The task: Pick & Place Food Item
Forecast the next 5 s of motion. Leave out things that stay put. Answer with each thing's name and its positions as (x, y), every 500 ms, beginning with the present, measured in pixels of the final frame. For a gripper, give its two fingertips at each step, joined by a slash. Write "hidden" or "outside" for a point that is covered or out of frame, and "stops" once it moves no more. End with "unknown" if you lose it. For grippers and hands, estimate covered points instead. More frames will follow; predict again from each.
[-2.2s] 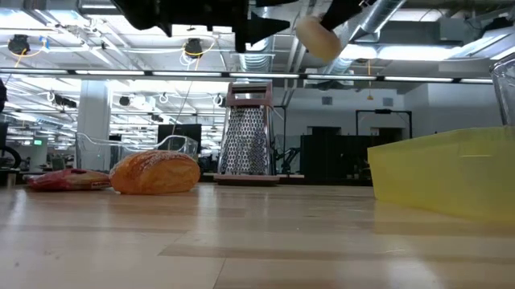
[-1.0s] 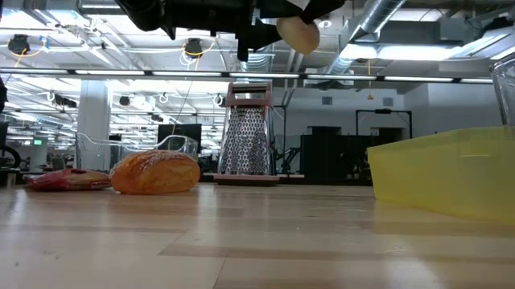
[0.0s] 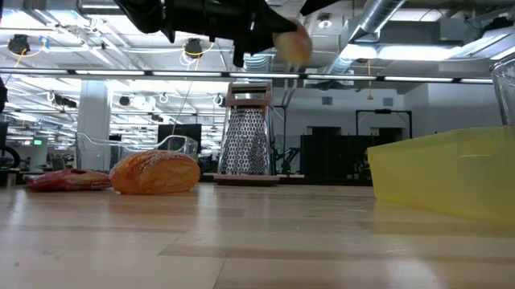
small pale bun: (293, 42) (257, 60) (189, 79) (149, 106) (133, 130) (123, 144) hidden hidden hidden hidden hidden
robot's left gripper: (291, 37)/(295, 28) (266, 58)/(272, 52) (182, 70)/(189, 67) (151, 110)/(158, 108) (129, 136)/(136, 136) (121, 141)/(129, 141) (157, 138)/(164, 136) (171, 161)/(179, 159) (162, 145)/(175, 141) (164, 144)/(174, 141) (172, 142)/(179, 137)
robot's right gripper: (302, 15)/(308, 10) outside outside/(367, 1) (375, 18)/(380, 17) (373, 20)/(380, 19) stops

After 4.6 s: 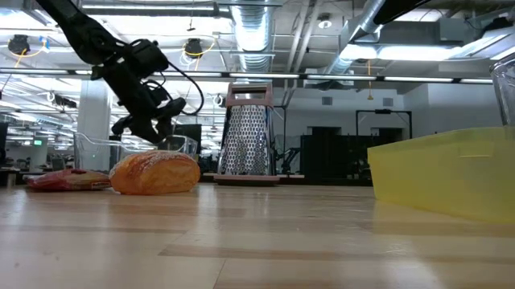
golden brown bread loaf: (154, 173) (154, 173) (154, 173) (154, 173) (154, 173) (154, 173) (154, 173) (154, 173) (154, 173) (165, 161) (186, 124)
robot's left gripper: (163, 145)/(172, 143) (176, 130)/(182, 124) (175, 59)/(172, 42) (172, 68)/(168, 48) (156, 102)/(168, 87) (160, 126)/(177, 112) (150, 152)/(168, 148) (150, 163)/(174, 161) (136, 176)/(165, 174) (152, 177)/(173, 176) (186, 139)/(204, 129)
robot's right gripper: (374, 21)/(380, 21) (375, 22)/(381, 22) (374, 24)/(380, 24) (373, 24)/(380, 23) (377, 28)/(382, 29) (389, 22)/(389, 26) (399, 24)/(395, 30) (407, 18)/(400, 26) (413, 13)/(405, 22) stops

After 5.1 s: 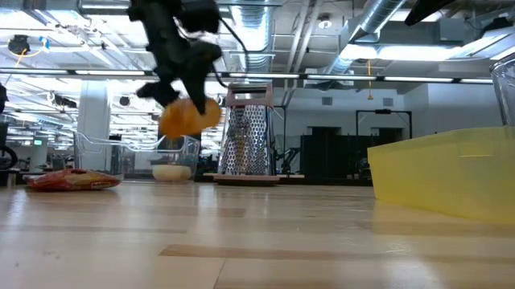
golden brown bread loaf: (190, 117) (154, 107) (146, 140) (144, 142) (140, 153) (134, 169) stops
robot's left gripper: (184, 124)/(201, 116) (148, 109)/(163, 106) (138, 139)/(152, 142) (135, 143)/(151, 144) (137, 143)/(156, 143) (141, 134)/(163, 132) (145, 74)/(153, 43) (136, 31)/outside outside outside outside
robot's right gripper: (415, 13)/(406, 23) (411, 9)/(403, 19) (409, 6)/(402, 17) (410, 5)/(403, 17) (410, 5)/(403, 17) (411, 6)/(404, 18) (409, 6)/(403, 18) (412, 1)/(405, 14) outside/(405, 12) outside/(405, 11) outside/(405, 7)

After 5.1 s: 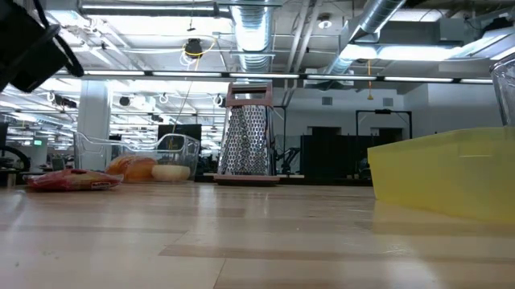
oblong tan bread roll: hidden hidden (21, 160) (153, 123) (165, 112) (129, 124) (121, 137) (119, 144) (117, 154) (113, 166) (113, 166)
robot's left gripper: outside outside outside (173, 139)/(192, 124) (172, 110)/(188, 101) (122, 129)/(140, 130) (112, 138)/(129, 145) (114, 140)/(132, 148) (114, 131)/(135, 138) (147, 109)/(166, 100) (123, 118)/(137, 100)
robot's right gripper: outside/(407, 5) outside outside outside outside outside/(414, 3) stops

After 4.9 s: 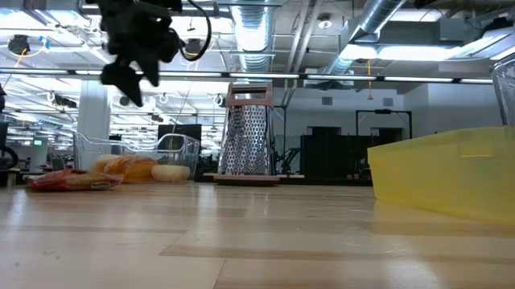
red snack packet: (72, 180) (72, 180) (72, 180) (76, 180) (97, 178) (117, 177) (218, 117) (328, 57) (386, 55) (408, 67) (422, 83)
robot's left gripper: (143, 107)/(156, 88) (65, 161)/(78, 159) (59, 177)/(69, 190) (70, 183)/(76, 191) (89, 188)/(91, 189) (99, 190)/(99, 190) (238, 124)/(238, 124) (319, 18)/(319, 18) (381, 6)/(381, 6) outside (429, 37)/(429, 37)
robot's right gripper: outside/(416, 5) outside/(411, 3) outside/(404, 2) outside outside outside/(426, 6) outside/(427, 2) outside/(429, 16) (449, 24)/(445, 32) (453, 20)/(448, 30) (459, 16)/(452, 27)

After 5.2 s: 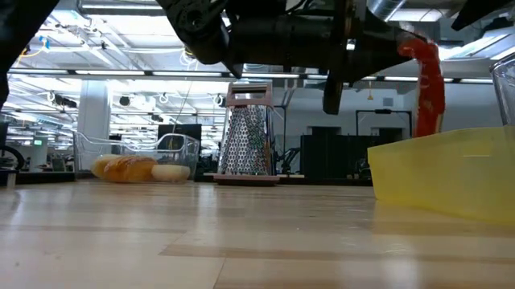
red snack packet: (427, 90) (427, 114) hidden hidden hidden hidden hidden hidden hidden hidden hidden
robot's left gripper: (421, 48)/(423, 42) (407, 62)/(428, 9) (387, 21)/outside (228, 9)/outside (147, 34)/(139, 25) (127, 48)/(125, 47) (126, 78)/(126, 77) (132, 81)/(131, 81) stops
robot's right gripper: (461, 15)/(454, 26) (465, 14)/(457, 25) (466, 13)/(459, 25) outside/(468, 10) outside outside outside outside outside/(357, 12) outside/(334, 27) (405, 37)/(377, 57)

